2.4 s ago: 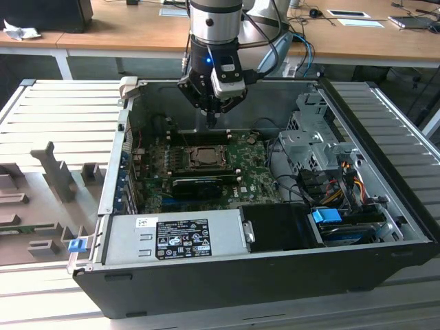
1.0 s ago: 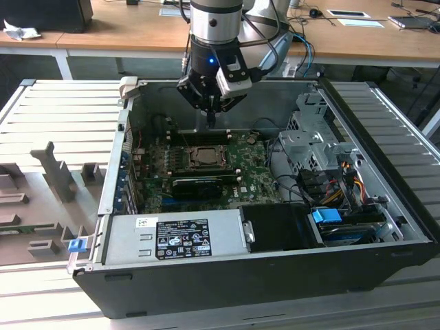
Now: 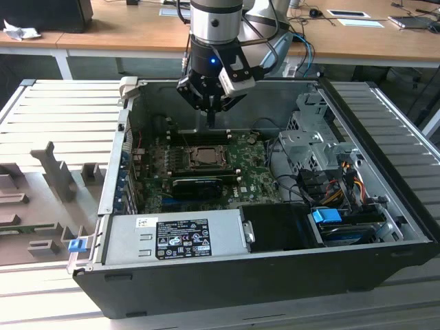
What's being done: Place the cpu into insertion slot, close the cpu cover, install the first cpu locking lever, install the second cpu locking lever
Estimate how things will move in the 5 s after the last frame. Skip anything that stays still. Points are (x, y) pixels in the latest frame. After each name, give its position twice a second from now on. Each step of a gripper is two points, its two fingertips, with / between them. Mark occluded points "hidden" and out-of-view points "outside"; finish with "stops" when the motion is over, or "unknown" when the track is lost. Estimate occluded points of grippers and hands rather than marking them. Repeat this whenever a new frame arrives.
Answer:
gripper: (212, 131)/(212, 131) (212, 131)/(211, 131) (212, 131)/(211, 131) (211, 131)/(211, 131) (208, 131)/(208, 131) (204, 131)/(204, 131) (202, 131)/(202, 131) (200, 132)/(200, 132) (196, 133)/(195, 133) (194, 135)/(193, 135) (193, 136)/(193, 136)

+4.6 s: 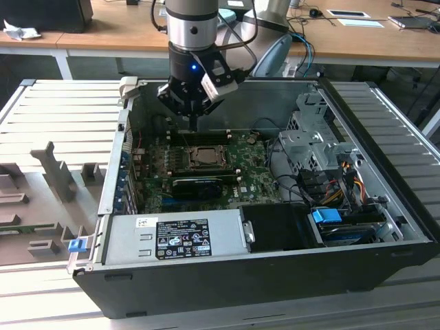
gripper: (194, 135)/(193, 135) (193, 136)/(193, 136) (192, 136)/(192, 136) (190, 137)/(190, 137) (187, 138)/(187, 138) (187, 138)/(187, 139) (187, 139)/(186, 139) (186, 140)/(186, 140) (186, 141)/(186, 141) (184, 143)/(183, 143) (178, 143)/(178, 143)

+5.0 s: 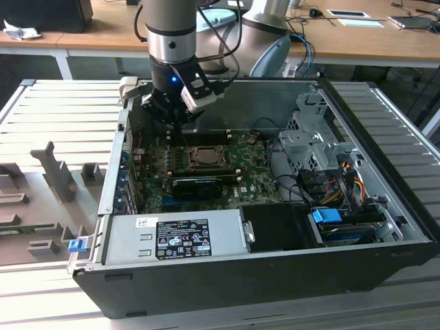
metal CPU locking lever: (184, 137) (184, 137) (184, 137) (185, 136) (188, 137) (196, 138) (204, 140) stops
gripper: (178, 143)/(178, 143) (172, 140)/(172, 140) (171, 137)/(171, 137) (174, 136)/(174, 136) (178, 136)/(178, 136) (186, 136)/(186, 136) (202, 137)/(201, 137) (205, 137)/(205, 137) (205, 140)/(205, 140) stops

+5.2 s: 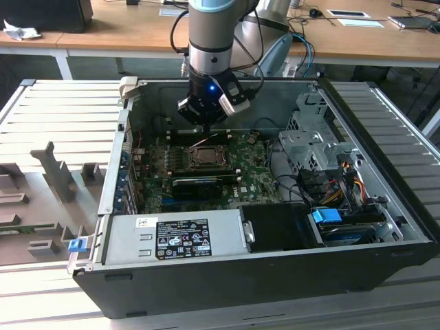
gripper: (207, 141)/(206, 141) (208, 141)/(208, 141) (210, 142)/(210, 142) (213, 144)/(212, 144) (213, 146)/(213, 146) stops

